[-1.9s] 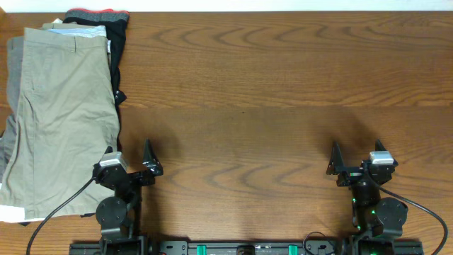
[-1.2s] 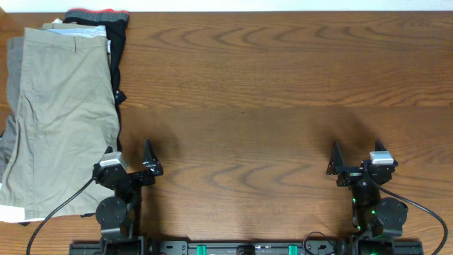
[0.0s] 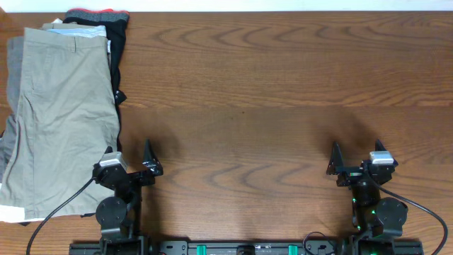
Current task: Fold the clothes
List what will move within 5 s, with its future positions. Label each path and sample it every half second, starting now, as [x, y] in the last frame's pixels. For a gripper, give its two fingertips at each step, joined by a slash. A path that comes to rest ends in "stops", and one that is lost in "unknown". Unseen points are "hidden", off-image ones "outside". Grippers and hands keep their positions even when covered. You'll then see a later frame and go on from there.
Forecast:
robot's left gripper: [113, 150]/[149, 144] [113, 150]/[149, 144] [113, 150]/[149, 144] [113, 150]/[149, 144] [113, 150]/[149, 144] [113, 150]/[149, 144] [112, 150]/[149, 144] [107, 145]/[144, 136] [101, 89]/[140, 82] [112, 66]/[149, 61] [60, 45]/[94, 31]
robot's right gripper: [335, 142]/[374, 140] [335, 142]/[374, 140] [335, 142]/[374, 140] [335, 142]/[374, 140] [335, 142]/[374, 140] [335, 142]/[374, 140] [335, 142]/[374, 140] [333, 137]/[373, 133] [327, 84]/[363, 78] [305, 70]/[330, 64] [286, 71]/[317, 60]

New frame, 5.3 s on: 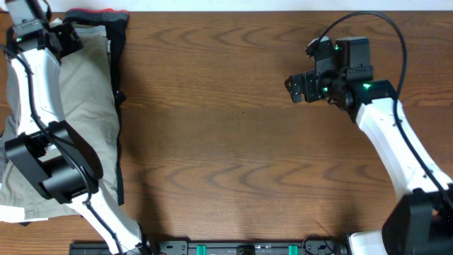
khaki shorts: [64, 127] [64, 127] [63, 127] [62, 120] [122, 115] [180, 111] [206, 107] [210, 106] [210, 106] [222, 108] [238, 111]
robot's left gripper: [28, 53]/[64, 39] [25, 68]/[55, 55] [48, 68]/[54, 65] [43, 37]/[45, 36] [166, 9]/[167, 9] [268, 43]/[269, 44] [260, 41]/[292, 49] [137, 34]/[176, 28] [144, 73]/[179, 66] [146, 80]/[180, 73] [146, 79]/[180, 72]
robot's right gripper: [285, 85]/[316, 76] [283, 94]/[313, 86] [283, 93]/[312, 85] [282, 82]/[311, 75] [332, 63]/[368, 61] [359, 66]/[393, 70] [361, 67]/[395, 71] [328, 70]/[359, 68] [304, 80]/[329, 80] [297, 81]/[306, 83] [343, 105]/[343, 105]

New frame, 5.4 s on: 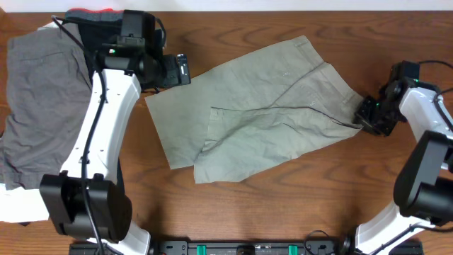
khaki shorts: [251, 113] [251, 113] [251, 113] [253, 108] [257, 101] [259, 91] [259, 79] stops
robot's left gripper: [156, 79]/[190, 74] [178, 88]/[184, 87] [183, 101]/[183, 101] [181, 117]/[182, 117] [185, 113]/[185, 113] [191, 80]/[192, 80] [185, 58]/[186, 58] [167, 72]/[182, 69] [188, 91]/[203, 92] [195, 102]/[208, 103] [201, 114]/[202, 114]
robot's right gripper: [353, 119]/[364, 128] [340, 67]/[371, 70] [303, 54]/[304, 54] [300, 92]/[300, 92] [298, 87]/[298, 87] [297, 67]/[298, 67] [283, 65]/[304, 64] [298, 63]/[328, 63] [303, 80]/[334, 78] stops

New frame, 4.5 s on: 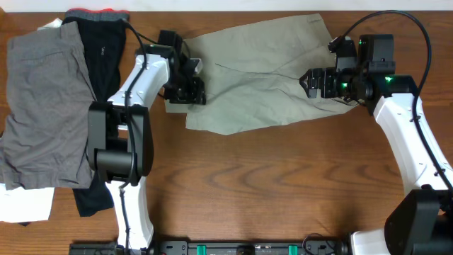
khaki shorts: [259, 76] [259, 77] [257, 76] [255, 82] [255, 82] [253, 83] [251, 84] stops
robot's left gripper: [195, 102]/[208, 103] [201, 114]/[202, 114] [196, 106]/[197, 106] [183, 134]/[199, 135] [191, 88]/[210, 92] [208, 102]/[231, 111] [219, 116]/[220, 116] [207, 129]/[228, 140] [222, 73]/[243, 91] [235, 70]/[254, 92] [247, 84]/[261, 108]
robot's right gripper: [301, 80]/[331, 78] [301, 80]/[331, 77] [301, 82]/[331, 80] [301, 83]/[331, 80] [301, 83]/[331, 79] [301, 81]/[331, 77] [301, 81]/[332, 77] [301, 81]/[332, 77] [294, 87]/[321, 83] [307, 87]/[336, 86] [308, 88]/[337, 86]

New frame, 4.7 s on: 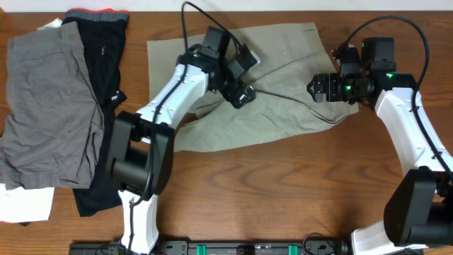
khaki shorts: [249, 86] [249, 86] [231, 91] [224, 98] [224, 101] stops
robot's left gripper: [241, 77]/[258, 100] [251, 96]/[254, 100] [237, 106]/[237, 107] [239, 103]/[241, 106] [238, 105]/[241, 109] [240, 104]/[242, 106] [215, 147]/[218, 148] [217, 164]/[217, 164] [186, 125]/[202, 125] [185, 123]/[204, 123] [185, 116]/[209, 118]
robot's right gripper: [308, 87]/[337, 86] [308, 88]/[337, 86] [308, 87]/[337, 85] [306, 87]/[327, 85] [292, 91]/[306, 89] [291, 96]/[291, 96] [291, 97]/[291, 97] [289, 98]/[290, 98] [284, 98]/[295, 96] stops

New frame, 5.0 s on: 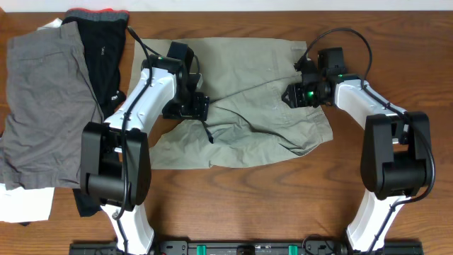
robot's left gripper: [185, 116]/[209, 118] [197, 120]/[205, 121] [184, 130]/[185, 130] [183, 115]/[202, 113] [184, 119]/[205, 116] [191, 127]/[192, 127] [178, 139]/[179, 139] [176, 173]/[177, 173] [161, 195]/[176, 190] [142, 154]/[156, 145] [129, 117]/[155, 103]
robot's right gripper: [283, 98]/[296, 96] [283, 98]/[296, 97] [283, 98]/[296, 96] [283, 98]/[296, 97] [283, 98]/[296, 97] [283, 98]/[297, 97] [283, 99]/[297, 97] [283, 99]/[297, 97] [285, 96]/[299, 95] [290, 78]/[297, 77] [290, 85]/[290, 85]

